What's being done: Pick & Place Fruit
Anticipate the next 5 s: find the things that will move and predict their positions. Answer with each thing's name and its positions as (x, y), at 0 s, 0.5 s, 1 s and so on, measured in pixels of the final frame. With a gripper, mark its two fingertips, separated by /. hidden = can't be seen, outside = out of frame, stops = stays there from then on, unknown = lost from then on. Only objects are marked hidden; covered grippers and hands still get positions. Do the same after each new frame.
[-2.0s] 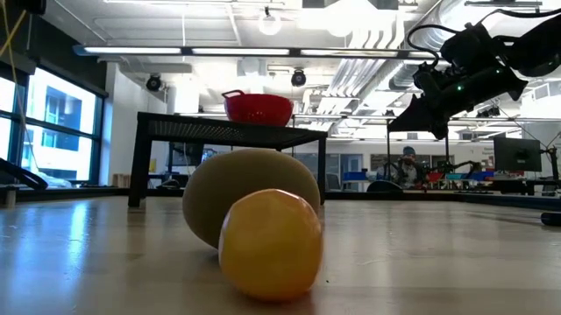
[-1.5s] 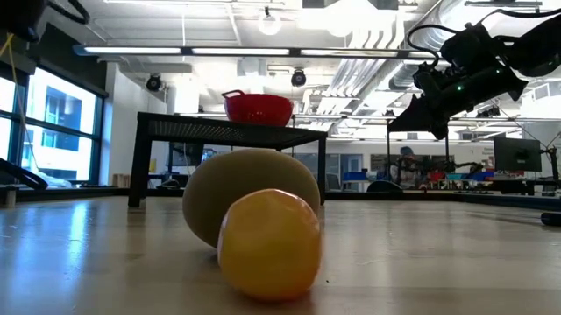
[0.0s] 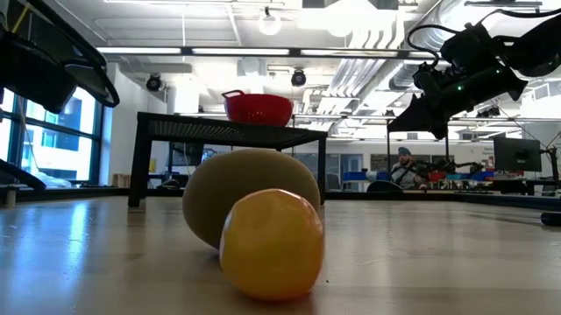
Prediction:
small red fruit: hidden hidden hidden hidden hidden hidden (237, 83) (271, 47) (273, 84) hidden hidden
robot's left gripper: outside outside outside outside outside (99, 161)/(103, 153) (249, 74)/(260, 60) (267, 46)/(277, 35) (264, 92)/(276, 85) (244, 102)/(257, 99) (247, 100)/(260, 96)

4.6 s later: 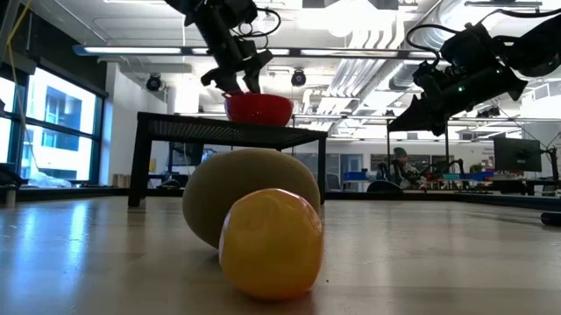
robot's left gripper: (245, 101)/(258, 98) (247, 100)/(260, 96) (247, 109)/(264, 105) (247, 95)/(266, 89) (256, 68)/(268, 60) (272, 54)/(273, 53) (257, 4)/(257, 4) outside outside outside outside

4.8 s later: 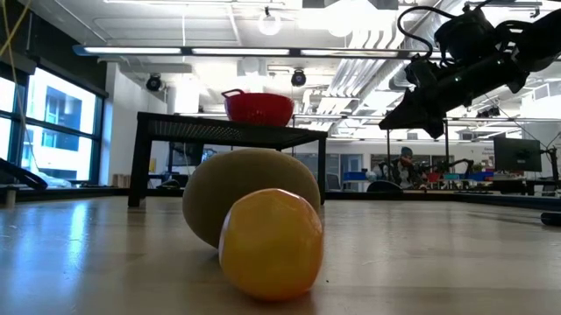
robot's right gripper: (379, 127)/(379, 127) (379, 129)/(379, 129) (385, 138)/(385, 138) (387, 141)/(387, 141) stops

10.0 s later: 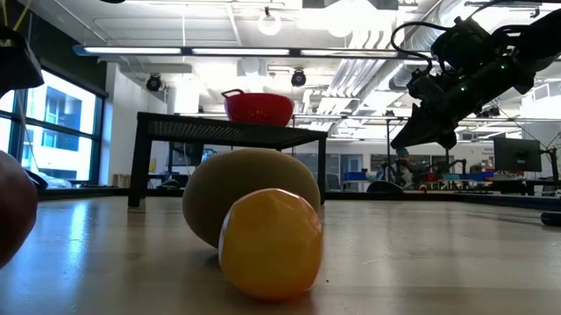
dark red pomegranate: (0, 209) (2, 210) (42, 199) (239, 96) (290, 36) (276, 65) hidden hidden hidden hidden hidden
brown kiwi: (252, 202) (252, 202) (252, 202) (285, 199) (261, 200) (252, 200) (253, 200) stops
robot's left gripper: outside outside (80, 186)/(55, 176) (237, 98)/(249, 89) (281, 42)/(293, 34) (266, 66)/(279, 65) (266, 76)/(279, 74) (269, 97)/(283, 97) (265, 96)/(278, 98) (264, 99)/(279, 101) (264, 99)/(281, 101)

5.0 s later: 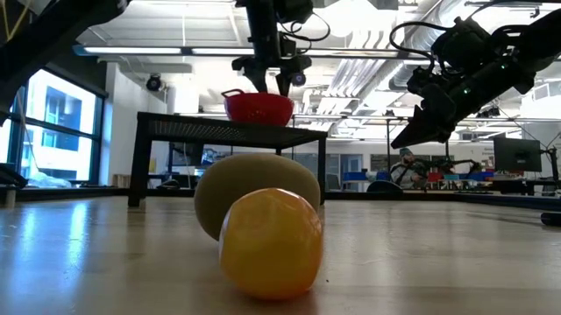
robot's left gripper: (264, 99)/(281, 101) (264, 76)/(282, 75) (281, 59)/(289, 59) (294, 43)/(295, 43) (297, 43)/(297, 43) (280, 24)/(280, 24) outside outside outside outside (315, 41)/outside

